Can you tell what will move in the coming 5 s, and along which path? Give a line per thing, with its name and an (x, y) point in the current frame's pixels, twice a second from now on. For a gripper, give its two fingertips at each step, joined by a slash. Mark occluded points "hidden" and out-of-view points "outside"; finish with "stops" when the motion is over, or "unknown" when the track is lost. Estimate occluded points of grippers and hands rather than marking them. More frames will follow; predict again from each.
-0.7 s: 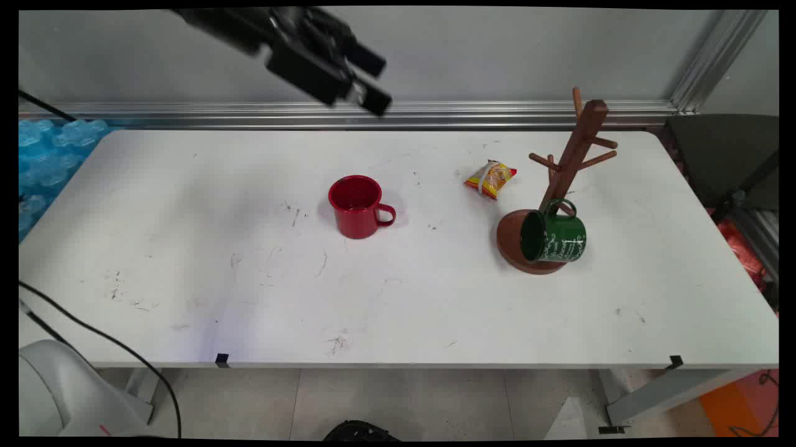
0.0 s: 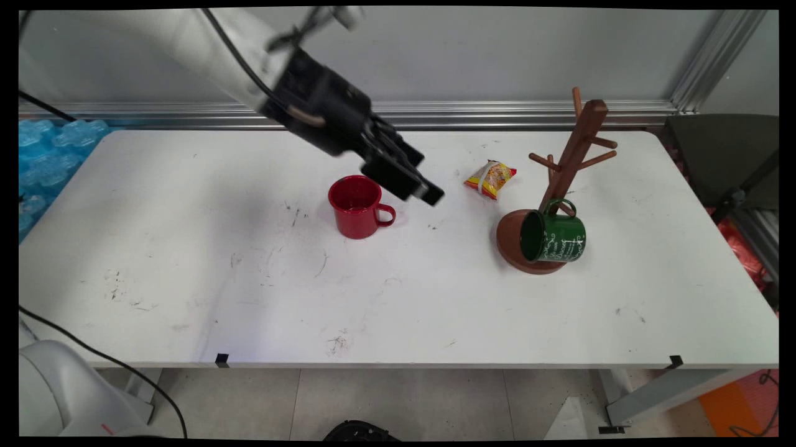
robot gripper: (438, 199)/(419, 163) (478, 221)/(459, 191) (515, 241)/(496, 218) (538, 249)/(519, 229) (560, 257)/(542, 241) (573, 262)/(553, 246) (579, 264)/(558, 248) (584, 264)/(562, 248) (583, 261)/(566, 250) (576, 254)/(571, 250) (580, 252)/(575, 248)

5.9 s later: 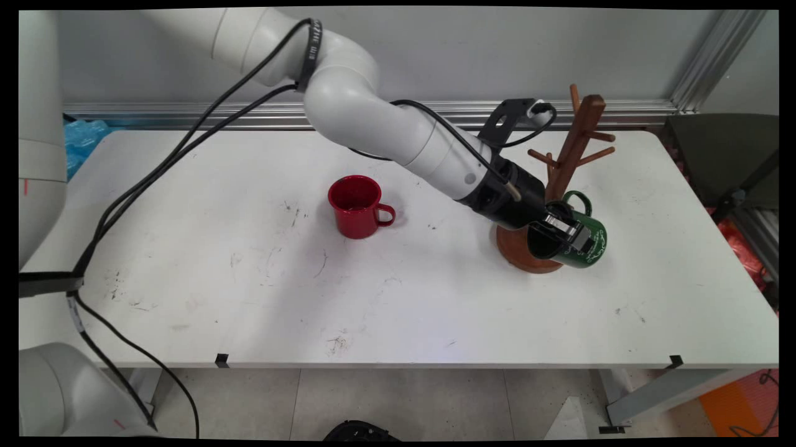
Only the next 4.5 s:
green mug: (570, 235) (567, 235) (548, 236) (503, 234) (447, 226) (389, 228) (362, 239) (335, 250) (330, 257) (330, 259)
robot gripper: (587, 248)/(582, 245) (585, 250)/(580, 246) (564, 252)/(559, 248) (512, 252)/(508, 247) (444, 245)/(444, 240) (384, 249)/(385, 244) (354, 258)/(356, 253) (325, 268)/(328, 263) (322, 276)/(323, 271) (323, 290)/(328, 266)

